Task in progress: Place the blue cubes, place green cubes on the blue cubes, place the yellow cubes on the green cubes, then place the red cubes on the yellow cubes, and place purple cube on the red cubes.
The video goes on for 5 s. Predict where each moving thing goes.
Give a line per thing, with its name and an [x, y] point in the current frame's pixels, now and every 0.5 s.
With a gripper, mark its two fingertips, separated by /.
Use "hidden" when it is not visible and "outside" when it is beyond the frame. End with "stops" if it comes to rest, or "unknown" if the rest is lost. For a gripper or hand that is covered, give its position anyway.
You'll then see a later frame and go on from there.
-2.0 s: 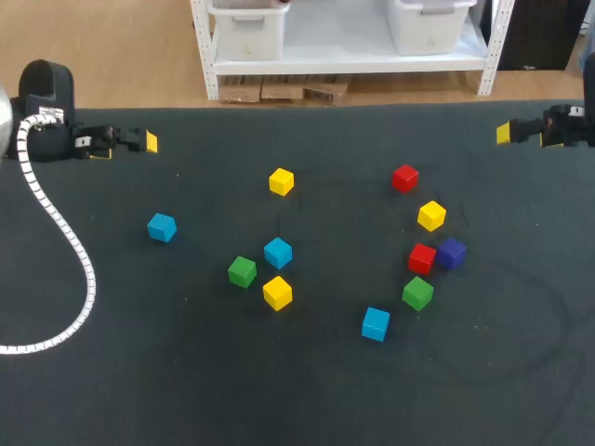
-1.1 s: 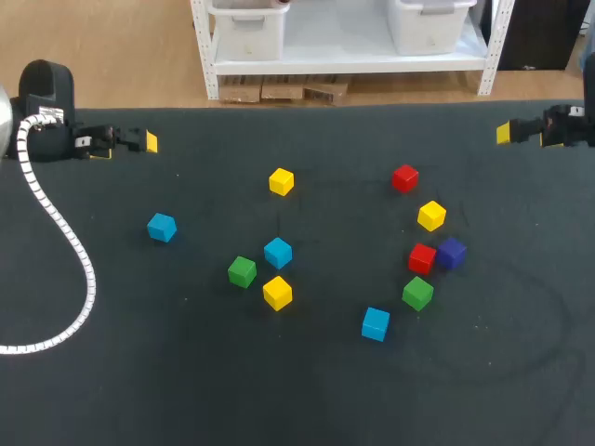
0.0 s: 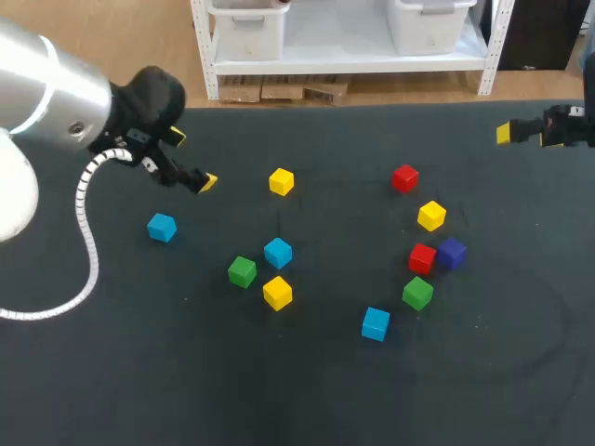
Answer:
blue cube: [278, 253] [278, 253] [278, 253] [278, 253] [278, 253] [278, 253] [278, 252] [279, 252] [281, 251] [289, 242] [300, 231]
robot's left gripper: [180, 141]/[208, 181] [195, 139]/[199, 192] [203, 142]/[195, 196] [276, 169]/[247, 216] [307, 204]/[265, 237] [306, 218]/[268, 251] [295, 226]/[260, 261] [300, 225]/[265, 259] [295, 231]/[270, 255] [288, 240]/[276, 251] [302, 221]/[295, 235]

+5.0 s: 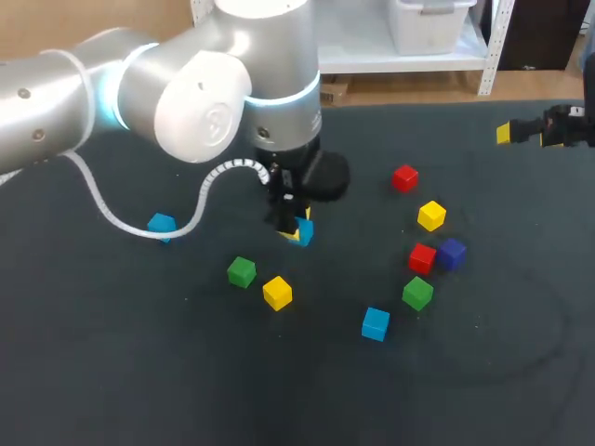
robot's left gripper: [302, 221]/[295, 235] [309, 220]/[306, 233] [307, 217]/[306, 230] [307, 217]/[306, 230] [305, 218]/[305, 231] [304, 218]/[304, 231] [305, 211]/[304, 241] [294, 184]/[288, 224] [233, 193]/[214, 234] [185, 203]/[156, 243] [167, 202]/[138, 240]

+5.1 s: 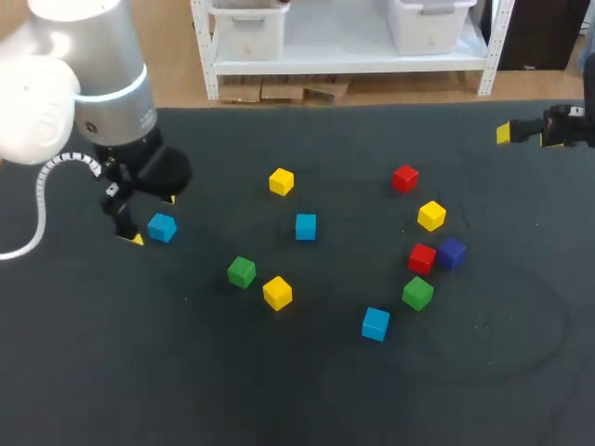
blue cube: [162, 228] [164, 226] [180, 224] [216, 218] [266, 218] [280, 224] stops
robot's left gripper: [168, 202]/[139, 240] [167, 211]/[147, 236] [165, 215]/[156, 228] [204, 211]/[198, 225] [255, 212]/[252, 226] [269, 219]/[268, 233] [267, 224]/[267, 238] [266, 224]/[266, 237] [266, 222]/[266, 236] [267, 223]/[267, 237] [265, 206]/[265, 245]

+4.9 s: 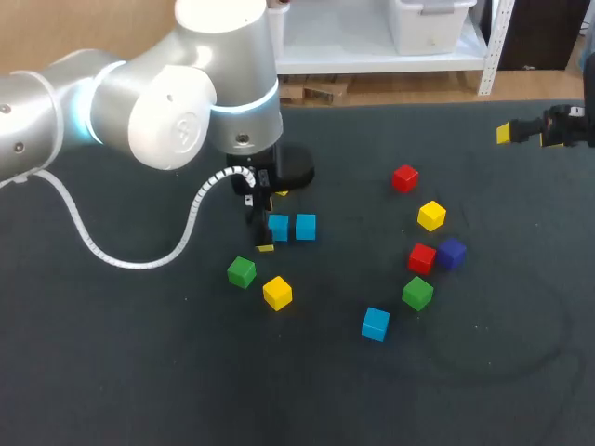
robot's left gripper: [267, 212]/[267, 246] [246, 193]/[239, 236] [222, 195]/[206, 240] [196, 195]/[181, 242] stops
robot's right gripper: [501, 139]/[542, 142] [501, 139]/[542, 142] [501, 139]/[542, 142] [501, 139]/[542, 142] [479, 143]/[519, 136] [467, 188]/[493, 154] [486, 201]/[486, 151] [478, 215]/[447, 163] [446, 249]/[389, 209] [440, 286]/[376, 265] [417, 310]/[356, 302]

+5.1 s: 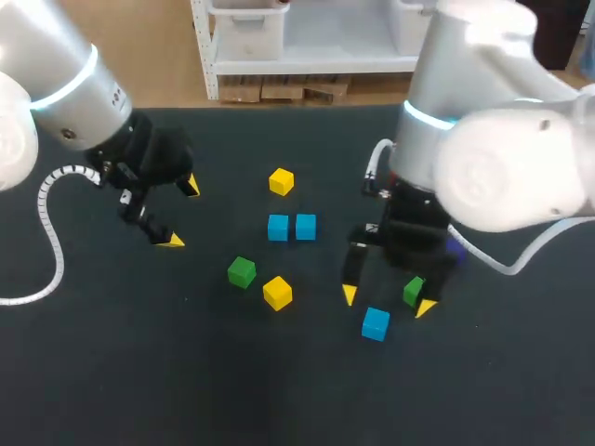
blue cube: [376, 324] [376, 324] [376, 324] [375, 323] [371, 307] [368, 265] [351, 240] [343, 229] [339, 227] stops
robot's right gripper: [411, 313]/[350, 301] [405, 320]/[345, 302] [405, 321]/[354, 306] [391, 324]/[365, 316] [380, 305]/[363, 294] [376, 271]/[366, 257] [358, 239]/[358, 225] [342, 231]/[348, 217] [348, 234]/[350, 219] [341, 230]/[342, 216] [341, 234]/[342, 219]

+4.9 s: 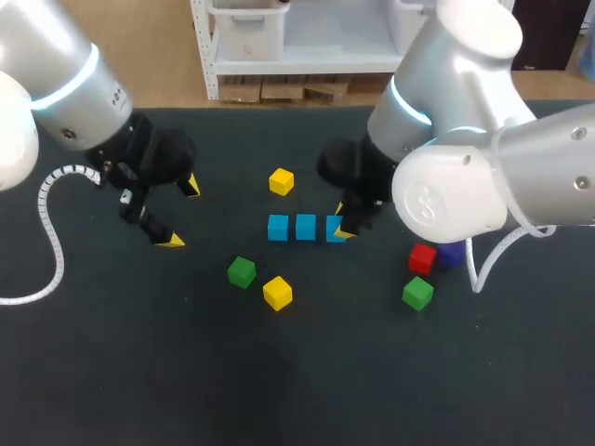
robot's right gripper: [341, 234]/[342, 219] [340, 232]/[341, 218] [339, 231]/[339, 217] [340, 231]/[340, 217] [342, 232]/[342, 218] [342, 231]/[342, 217] [340, 231]/[340, 217] [344, 237]/[344, 203] [388, 237]/[374, 195] [438, 261]/[398, 219] [454, 298]/[406, 258]

